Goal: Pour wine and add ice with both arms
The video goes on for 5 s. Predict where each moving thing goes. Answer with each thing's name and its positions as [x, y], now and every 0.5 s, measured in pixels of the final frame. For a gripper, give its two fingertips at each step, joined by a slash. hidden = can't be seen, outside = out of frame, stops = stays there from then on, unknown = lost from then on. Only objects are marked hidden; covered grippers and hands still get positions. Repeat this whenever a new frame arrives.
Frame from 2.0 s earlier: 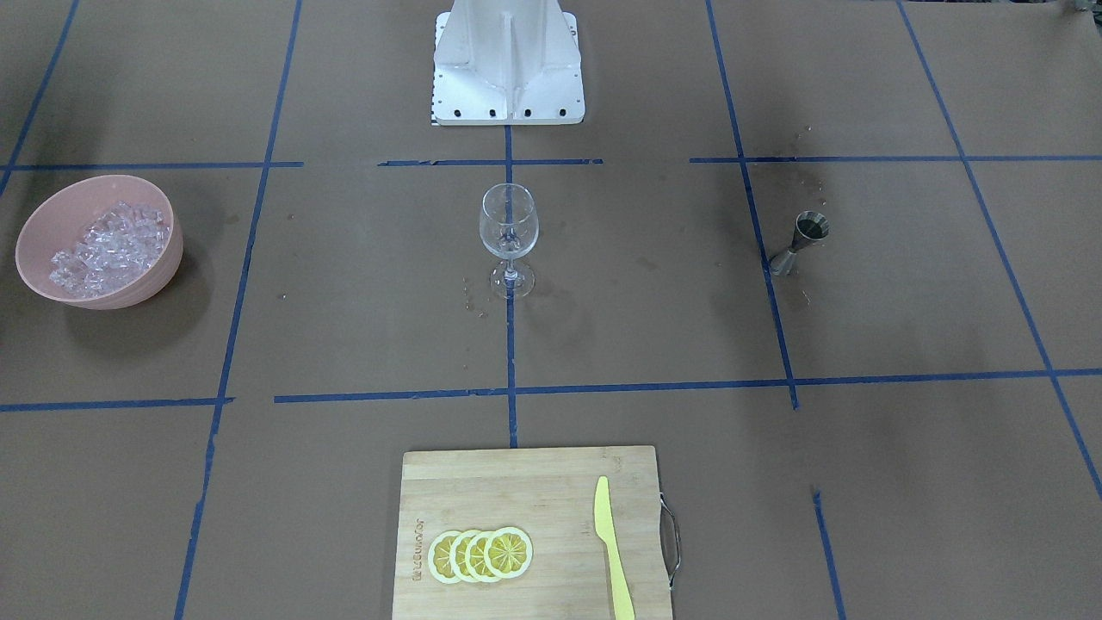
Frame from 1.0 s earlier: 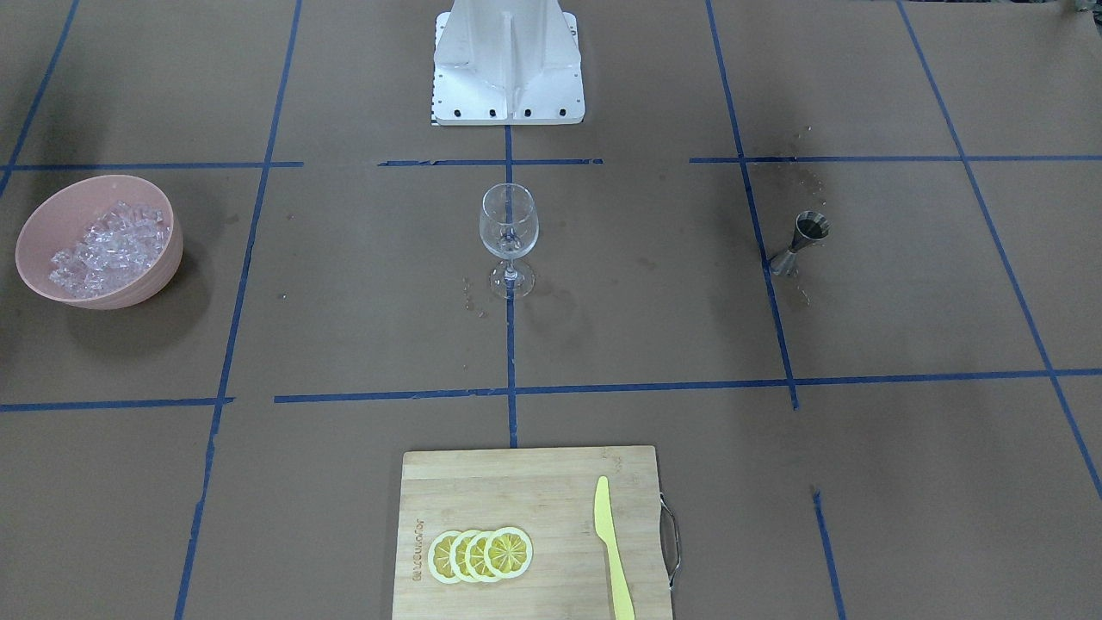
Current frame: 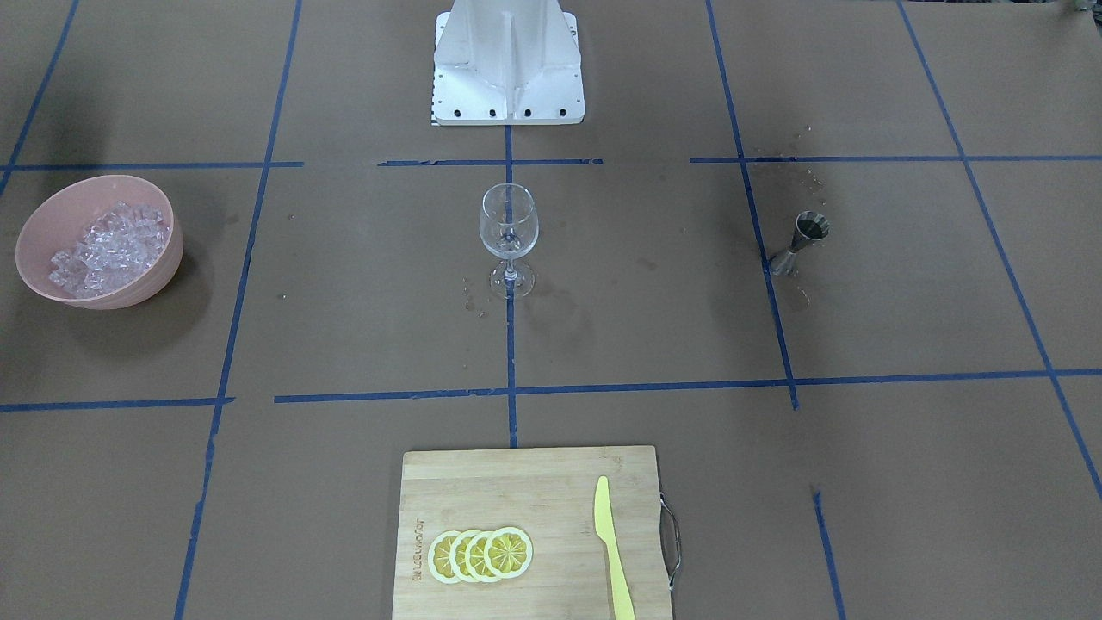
robot's left gripper: outside outside/[1051, 208] [994, 248]/[923, 218] [925, 241]/[858, 220] [865, 223]/[802, 209] [836, 238]/[777, 227] [827, 250]/[772, 241] [807, 256]/[780, 252] [806, 256]/[779, 252] [803, 256]/[783, 253] [799, 249]/[786, 247]

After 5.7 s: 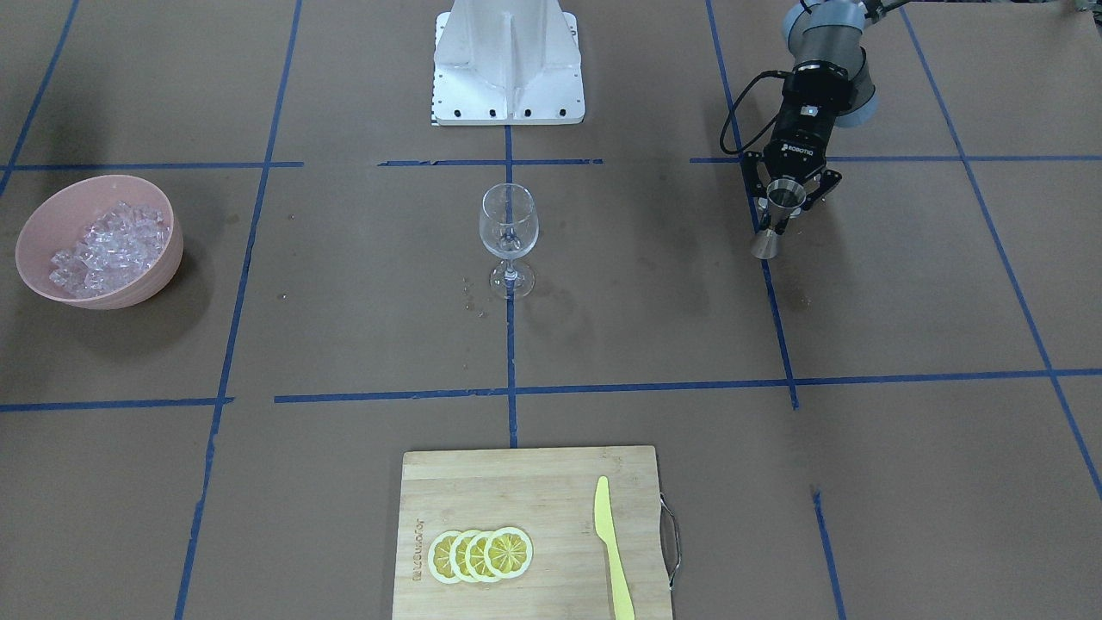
steel jigger: [777, 217] [708, 227] [646, 233] [601, 229] [580, 220] [573, 208] [568, 198] [568, 193] [572, 185] [579, 175] [586, 165]
robot's left gripper: [778, 234]/[764, 230] [720, 255]/[705, 250] [642, 253]/[628, 249] [603, 249]/[589, 246] [588, 234]/[575, 233] [579, 216]/[570, 217] [578, 208]/[571, 212] [579, 203]/[576, 209] [569, 194]/[570, 201] [566, 183]/[567, 191] [584, 166]/[579, 174]

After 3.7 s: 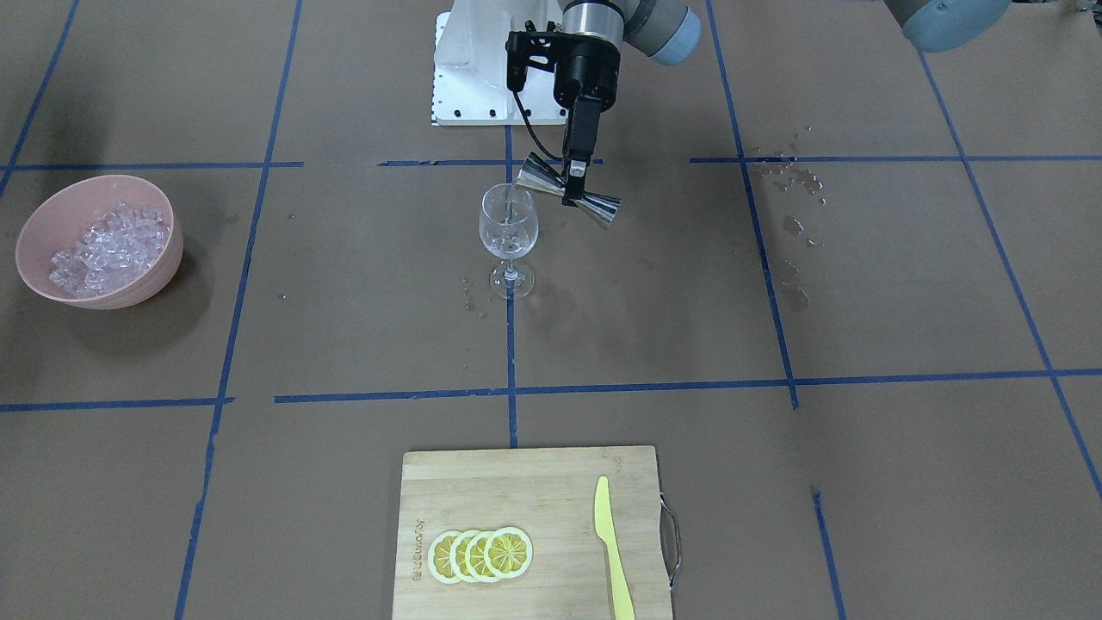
steel jigger: [568, 191] [575, 181] [582, 171] [588, 161] [620, 174] [656, 189] [691, 205] [758, 223] [795, 239] [810, 256] [811, 254]
robot's left gripper: [575, 200]/[573, 206] [567, 191]/[569, 198] [568, 174]/[567, 182] [595, 169]/[588, 177] [614, 176]/[604, 181] [633, 201]/[620, 203] [690, 223]/[674, 220] [763, 237]/[748, 235] [801, 258]/[788, 257] [810, 269]/[798, 268] [813, 270]/[799, 269]

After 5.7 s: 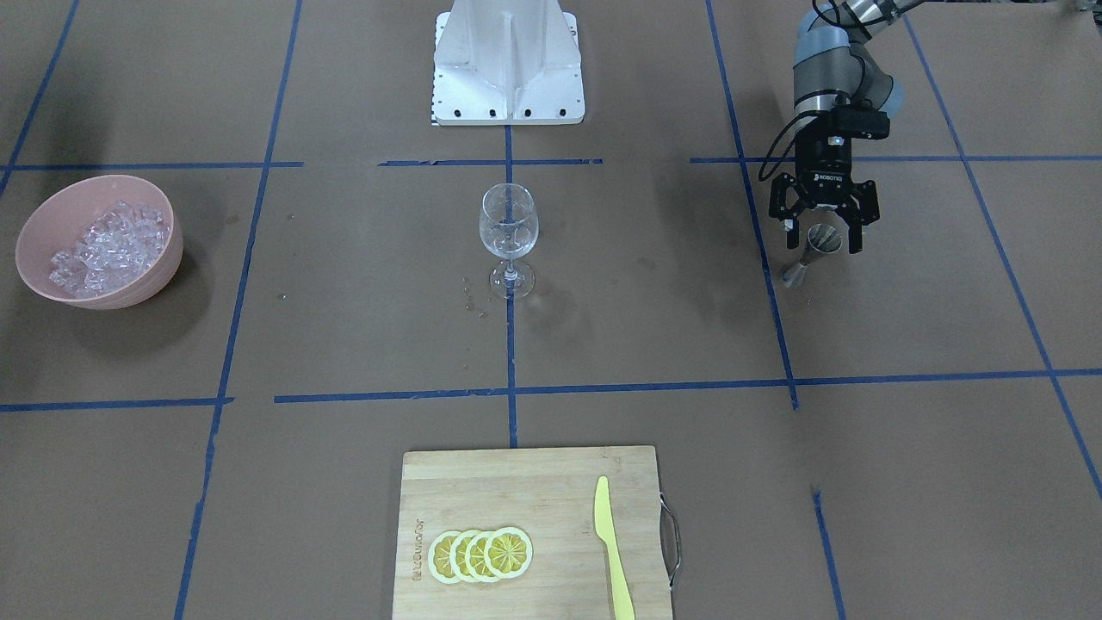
robot's left gripper: [853, 254]/[796, 250] [882, 238]/[821, 231] [924, 265]/[854, 253] [1033, 306]/[950, 291] outside/[1088, 298] outside outside outside outside stops
robot's right gripper: outside outside outside outside outside outside outside [37, 214]/outside [109, 233]/[48, 236] [127, 242]/[74, 244] [134, 246]/[94, 247]

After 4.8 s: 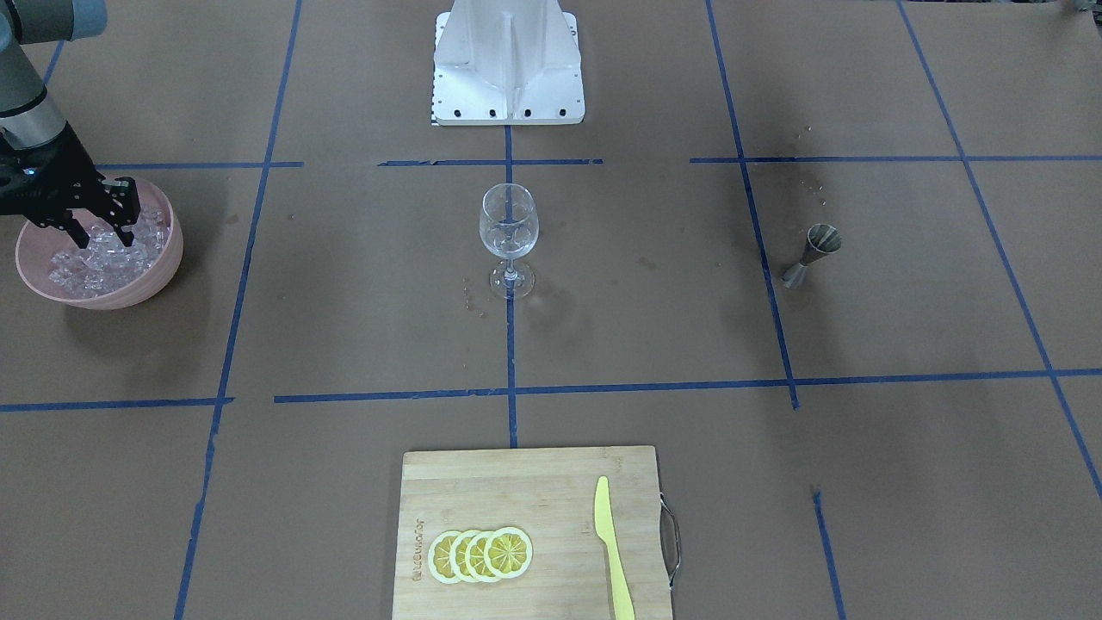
clear ice cube: [107, 241] [112, 238] [116, 236] [162, 227] [263, 210] [376, 192] [483, 178] [498, 213] [508, 236] stops
robot's right gripper: [132, 244]/[90, 246] [132, 247]/[98, 249] [123, 247]/[106, 248] [170, 230]/[152, 233] [295, 207]/[276, 209] [437, 187]/[418, 190] [496, 184]/[478, 186] [516, 192]/[497, 193] [535, 187]/[468, 190] [450, 198]/[375, 204] [212, 238]/[122, 256]

